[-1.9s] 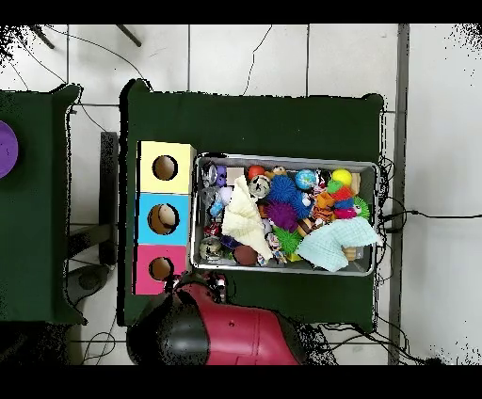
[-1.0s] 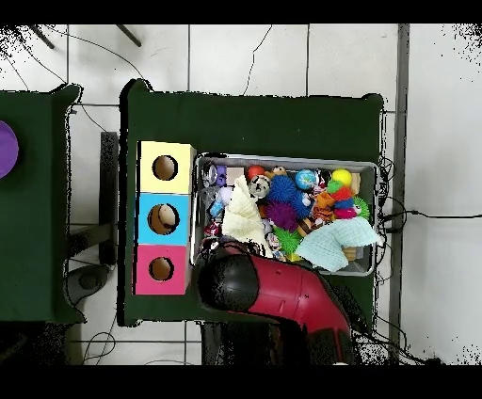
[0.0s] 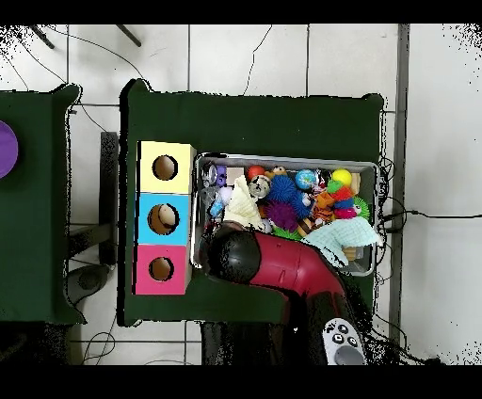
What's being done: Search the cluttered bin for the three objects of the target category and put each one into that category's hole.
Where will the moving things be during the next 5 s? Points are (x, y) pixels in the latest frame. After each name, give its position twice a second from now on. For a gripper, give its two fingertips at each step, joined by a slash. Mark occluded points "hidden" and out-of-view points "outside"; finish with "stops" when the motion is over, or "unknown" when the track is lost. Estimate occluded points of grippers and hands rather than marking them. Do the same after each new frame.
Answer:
gripper: (226, 229)/(242, 230) (232, 220)/(248, 221) (238, 212)/(254, 214) (240, 209)/(256, 210) (241, 210)/(257, 212) (250, 210)/(265, 212) (257, 204)/(272, 205) (262, 196)/(276, 196) (268, 190)/(282, 191) (271, 186)/(285, 186) (274, 184)/(287, 184)

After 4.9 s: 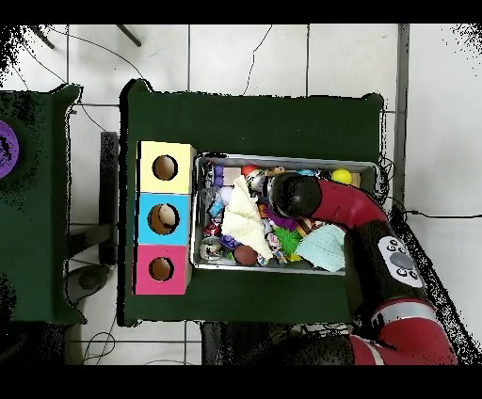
red ball: (250, 172) (250, 172) (249, 172) (247, 172) (242, 172) (241, 173) (241, 175) stops
gripper: (273, 184)/(286, 184) (275, 183)/(289, 183) (275, 181)/(289, 182) (276, 173)/(290, 173) (270, 172)/(284, 171) stops

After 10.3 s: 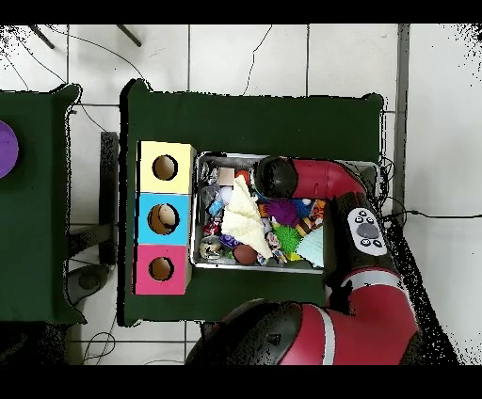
gripper: (270, 167)/(279, 166) (271, 166)/(271, 166) (271, 166)/(271, 166) (273, 169)/(273, 169) (274, 177)/(274, 177) (272, 183)/(272, 183) (268, 188)/(268, 188) (256, 194)/(256, 194) (255, 197)/(255, 197) (265, 198)/(265, 198) (272, 192)/(272, 192)

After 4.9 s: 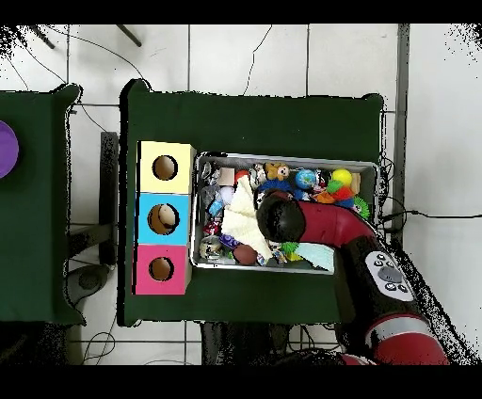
gripper: (272, 192)/(272, 192) (273, 190)/(273, 190) (273, 190)/(273, 190) (273, 190)/(273, 190) (279, 185)/(279, 185) (283, 180)/(283, 180) (281, 181)/(289, 187) (282, 181)/(293, 189) (283, 177)/(294, 185) (278, 169)/(290, 177) (273, 166)/(285, 174)

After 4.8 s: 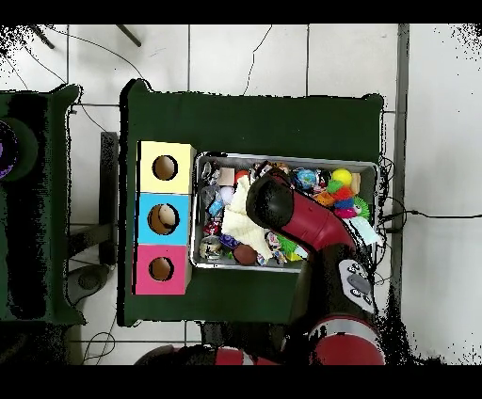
brown plush animal: (277, 172) (277, 172) (277, 172) hidden hidden hidden hidden hidden hidden hidden (258, 161)
gripper: (275, 167)/(287, 175) (272, 168)/(284, 176) (278, 170)/(290, 178) (284, 169)/(295, 177) (285, 168)/(296, 176) (284, 169)/(295, 177) (285, 169)/(294, 175) (288, 170)/(290, 171) (288, 171)/(289, 171) (285, 166)/(287, 167) (270, 158)/(273, 159)

